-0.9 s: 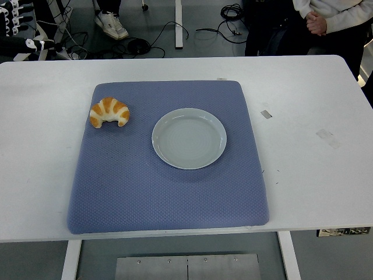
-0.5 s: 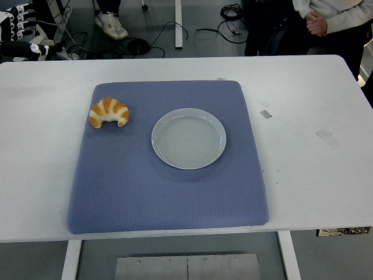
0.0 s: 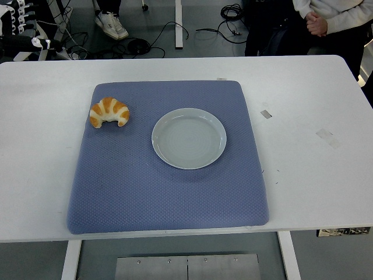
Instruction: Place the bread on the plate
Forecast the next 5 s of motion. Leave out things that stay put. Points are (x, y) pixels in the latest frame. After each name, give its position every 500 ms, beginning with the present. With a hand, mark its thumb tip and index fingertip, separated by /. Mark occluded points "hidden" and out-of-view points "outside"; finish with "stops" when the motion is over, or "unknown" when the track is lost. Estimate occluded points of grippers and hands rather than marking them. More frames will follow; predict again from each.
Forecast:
black and white robot hand: (61, 45)/(35, 17) (69, 61)/(56, 19) (81, 81)/(77, 32) (93, 99)/(95, 54) (96, 115)/(103, 80) (96, 112)/(105, 81) (100, 113)/(110, 83) (104, 117)/(112, 87) (106, 119)/(114, 90) (107, 121)/(115, 94) (107, 120)/(115, 97)

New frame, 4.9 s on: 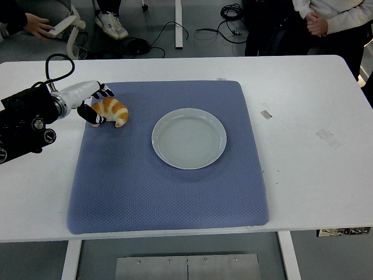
golden striped croissant: (109, 111) (113, 116) (114, 116) (119, 114) (129, 104) (149, 95) (177, 105) (189, 121) (189, 130) (187, 134) (187, 134)
black and white robot hand: (106, 120)/(114, 96) (113, 121)/(121, 101) (115, 120)/(123, 103) (120, 116)/(127, 100) (129, 105)/(136, 91) (150, 96)/(157, 81) (178, 106)/(187, 91) (190, 122)/(200, 108) (190, 130)/(200, 116) (187, 142)/(203, 110) (162, 102)/(171, 66)

